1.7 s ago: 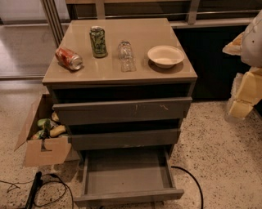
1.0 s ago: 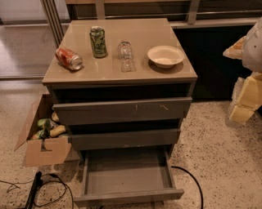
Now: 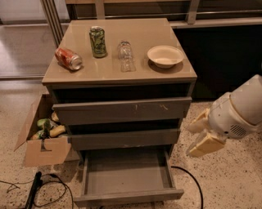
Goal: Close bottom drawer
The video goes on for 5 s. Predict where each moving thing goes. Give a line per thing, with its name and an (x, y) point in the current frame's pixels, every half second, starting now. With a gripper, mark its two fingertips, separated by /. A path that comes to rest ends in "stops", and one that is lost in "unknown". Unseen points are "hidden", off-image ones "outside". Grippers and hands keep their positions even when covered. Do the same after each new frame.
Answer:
robot gripper with yellow fingers: (187, 129)/(188, 154) (185, 136)/(186, 150) (184, 143)/(185, 147) (183, 146)/(184, 149) (182, 153)/(183, 157) (177, 157)/(177, 160) (170, 156)/(171, 160) (166, 162)/(167, 165) (160, 175)/(160, 178) (155, 184)/(154, 188) (152, 187)/(152, 190)

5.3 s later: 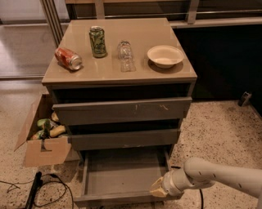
grey wooden drawer: (128, 178) (128, 178) (128, 178) (128, 178) (128, 177) (128, 175) (128, 175) (127, 166) (126, 162) (126, 159) (125, 156)
robot gripper with yellow fingers: (151, 188)/(150, 192) (151, 193)/(151, 197) (152, 198)/(152, 202) (152, 198)/(151, 202) (151, 198)/(151, 202) (152, 197)/(150, 203) (152, 196)/(149, 207) (151, 183)/(146, 203) (149, 178)/(144, 197) (147, 176)/(144, 189) (144, 175)/(143, 181)

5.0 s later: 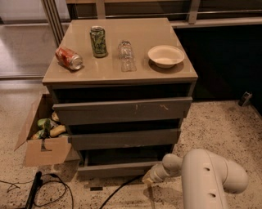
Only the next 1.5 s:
robot gripper with yellow fingers: (144, 175)/(143, 181) (145, 172)/(142, 182) (145, 169)/(142, 182) (145, 167)/(142, 183)

